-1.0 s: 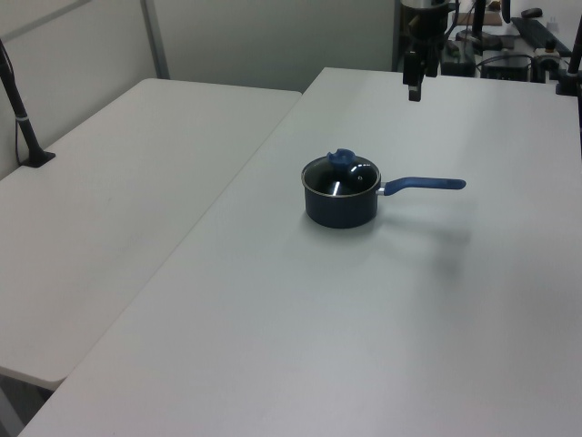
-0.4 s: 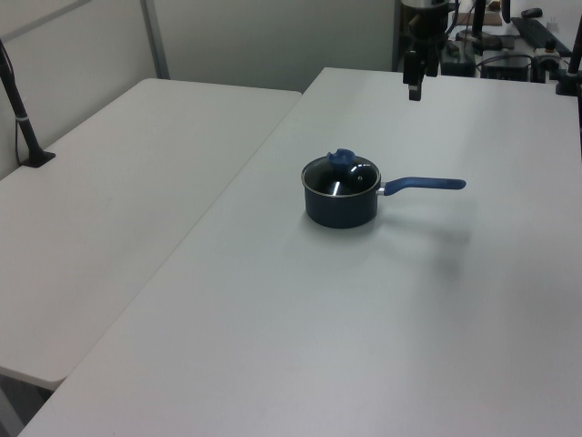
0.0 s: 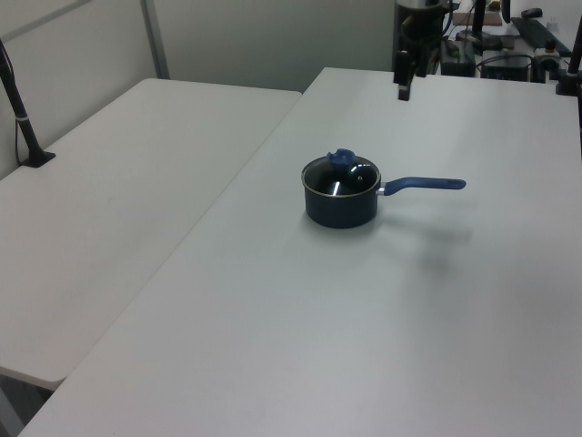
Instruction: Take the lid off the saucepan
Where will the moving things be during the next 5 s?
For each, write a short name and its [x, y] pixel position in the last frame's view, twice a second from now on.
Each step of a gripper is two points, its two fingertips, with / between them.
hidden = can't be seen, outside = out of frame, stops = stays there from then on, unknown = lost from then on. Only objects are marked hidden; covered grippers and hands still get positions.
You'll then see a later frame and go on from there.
glass lid with blue knob: [341, 175] [341, 175] [341, 175] [341, 175] [341, 175] [340, 175] [352, 148] [404, 129] [440, 163] [430, 184] [431, 186]
gripper: [421, 78]/[405, 99] [384, 108]/[370, 129] [358, 137]/[333, 151] [357, 149]/[328, 161] [353, 154]/[325, 166] [348, 155]/[328, 164] [353, 131]/[334, 140] [408, 109]/[393, 120] [444, 146]/[433, 159] [435, 165]/[425, 178] [441, 153]/[425, 172]

